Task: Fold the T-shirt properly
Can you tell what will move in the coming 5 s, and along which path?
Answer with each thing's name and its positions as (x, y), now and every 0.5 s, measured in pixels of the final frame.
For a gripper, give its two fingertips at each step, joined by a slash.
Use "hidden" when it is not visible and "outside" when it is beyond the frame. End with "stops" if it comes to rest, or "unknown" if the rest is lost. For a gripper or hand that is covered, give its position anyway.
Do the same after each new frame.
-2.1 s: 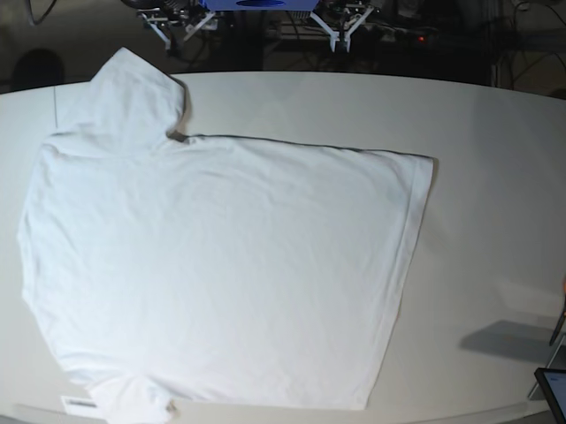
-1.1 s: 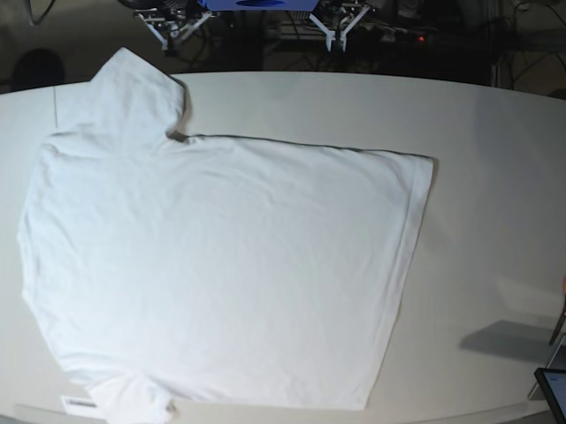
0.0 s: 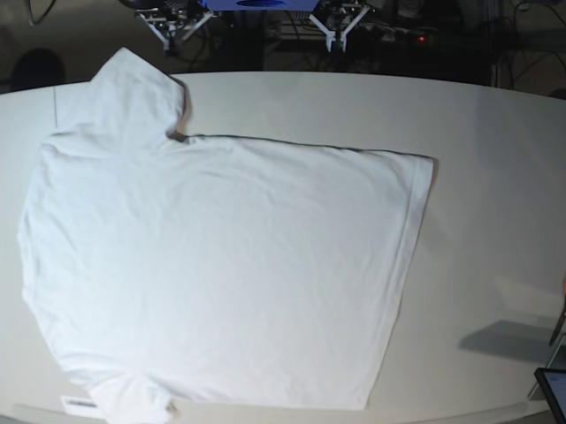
robot's left gripper: (322, 15)/(322, 15) (322, 15)/(321, 15) (336, 16)/(335, 16) (363, 6)/(363, 6) (387, 15)/(387, 15) (421, 67)/(420, 67) (458, 126)/(458, 126) (481, 149)/(468, 150) (476, 153)/(464, 154) (464, 110)/(452, 109) (468, 139)/(457, 139)
robot's right gripper: (188, 21)/(185, 20) (188, 21)/(184, 21) (180, 19)/(177, 19) (155, 11)/(151, 11) (116, 11)/(112, 11) (82, 67)/(77, 67) (98, 112)/(73, 107) (75, 119)/(56, 108) (93, 101)/(73, 88) (113, 98)/(93, 86) (120, 93)/(98, 82)

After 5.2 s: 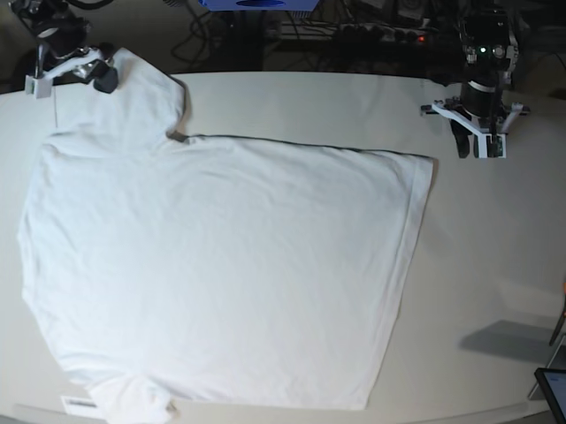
white T-shirt: (207, 250) (207, 250) (207, 250) (207, 250) (207, 250) (207, 250) (213, 245) (230, 237) (237, 240) (239, 252) (241, 269)
robot's left gripper: (469, 145)/(457, 145) (474, 162)/(445, 165) (453, 133)/(425, 143) (449, 147)/(425, 160) (425, 167)/(400, 178) (398, 178)/(396, 179) (397, 163)/(396, 164) (428, 144)/(426, 144) (427, 142)/(425, 142) (431, 151)/(430, 151) (435, 176)/(435, 177)
robot's right gripper: (117, 89)/(101, 82) (110, 87)/(109, 87) (109, 89)/(109, 89) (109, 90)/(108, 89) (109, 90)/(108, 90) (108, 92)/(108, 92) (104, 96)/(103, 96) (87, 103)/(86, 103) (68, 146)/(67, 146) (69, 192)/(68, 192) (68, 209)/(67, 209)

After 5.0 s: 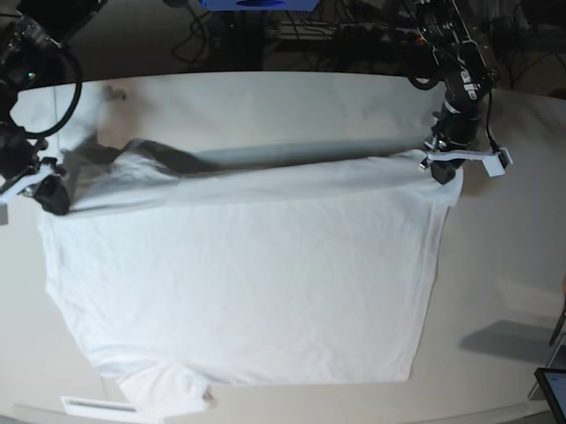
white T-shirt: (241, 269) (240, 276) (238, 282) (239, 284) (240, 286) (239, 288) (238, 288) (243, 288) (247, 289) stops
robot's left gripper: (435, 176)/(435, 177) (429, 189)/(428, 190) (422, 207)/(422, 208) (432, 202)/(431, 203) (437, 212)/(436, 213) (430, 221)/(429, 222) (425, 229)/(425, 230) (440, 220)/(440, 221) (445, 225)/(445, 227) (470, 255)/(467, 275) (501, 240)/(489, 261)
robot's right gripper: (68, 209)/(67, 209) (77, 231)/(76, 231) (94, 240)/(93, 240) (89, 245)/(89, 244) (89, 251)/(88, 251) (101, 255)/(100, 255) (107, 262)/(106, 262) (120, 273)/(119, 273) (124, 281)/(118, 279) (121, 286)/(104, 282) (140, 242)/(119, 243)

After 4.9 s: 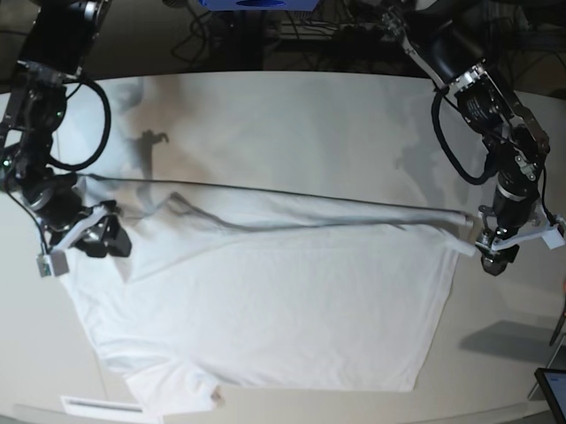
robot's left gripper: (496, 249)/(485, 270) (492, 197)/(477, 215) (456, 228)/(451, 234) (447, 224)/(443, 229) (441, 224)/(430, 239) (428, 242)/(426, 247) (432, 251)/(432, 253) (429, 265)/(428, 266) (429, 270)/(429, 272) (430, 269)/(430, 270) (430, 263)/(429, 264)
robot's right gripper: (130, 254)/(110, 254) (154, 219)/(133, 221) (155, 218)/(135, 220) (155, 219)/(134, 221) (155, 219)/(134, 221) (155, 219)/(135, 220) (155, 219)/(134, 220) (157, 212)/(136, 214) (172, 209)/(153, 210) (185, 206)/(166, 202) (194, 211)/(176, 205)

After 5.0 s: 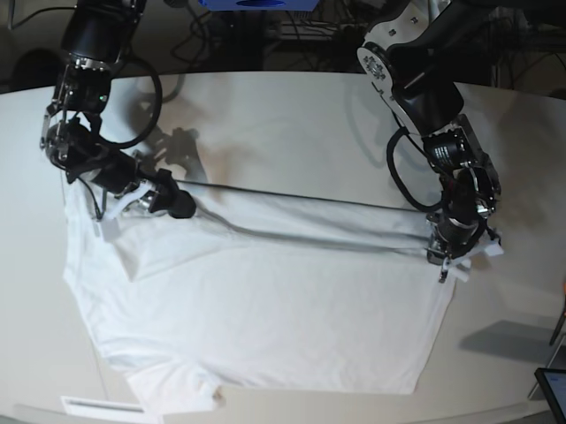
robot's left gripper: (430, 263)/(429, 264) (434, 268)/(434, 269) (442, 267)/(442, 268) (445, 263)/(443, 273) (453, 257)/(449, 271) (464, 251)/(457, 274) (479, 258)/(453, 270) (460, 247)/(432, 251) (476, 233)/(449, 240) (469, 235)/(443, 243) (469, 214)/(443, 221)
robot's right gripper: (194, 211)/(176, 205) (193, 221)/(184, 217) (215, 242)/(214, 241) (219, 271)/(219, 271) (247, 291)/(246, 291) (234, 306)/(218, 308) (161, 276)/(142, 276) (164, 228)/(144, 228) (166, 220)/(145, 221) (161, 226)/(141, 226) (157, 213)/(138, 213)

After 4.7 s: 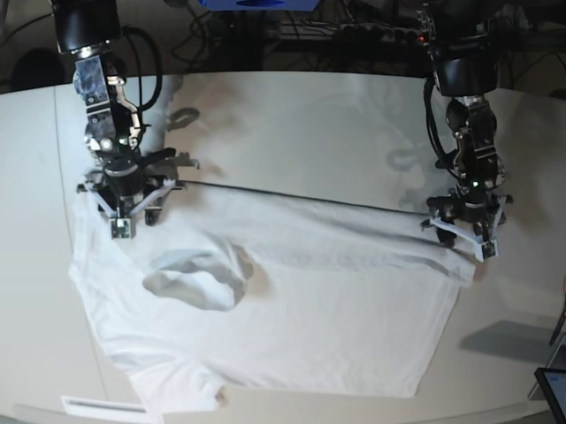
white T-shirt: (254, 293) (258, 278) (249, 255) (247, 240) (245, 226) (245, 220) (247, 214) (246, 208) (245, 205) stops
robot's left gripper: (469, 228)/(443, 236) (468, 201)/(441, 207) (459, 167)/(430, 171) (456, 138)/(427, 140) (455, 136)/(426, 137) (449, 122)/(420, 124) (461, 115)/(432, 117) (465, 118)/(436, 119) (465, 114)/(436, 115) (470, 127)/(439, 128) (489, 137)/(461, 144)
robot's right gripper: (158, 220)/(139, 220) (149, 207)/(130, 206) (128, 184)/(109, 182) (127, 166)/(108, 164) (121, 149)/(102, 146) (119, 145)/(100, 142) (119, 143)/(100, 140) (120, 133)/(101, 130) (117, 128)/(98, 124) (116, 135)/(97, 131) (104, 164)/(84, 159)

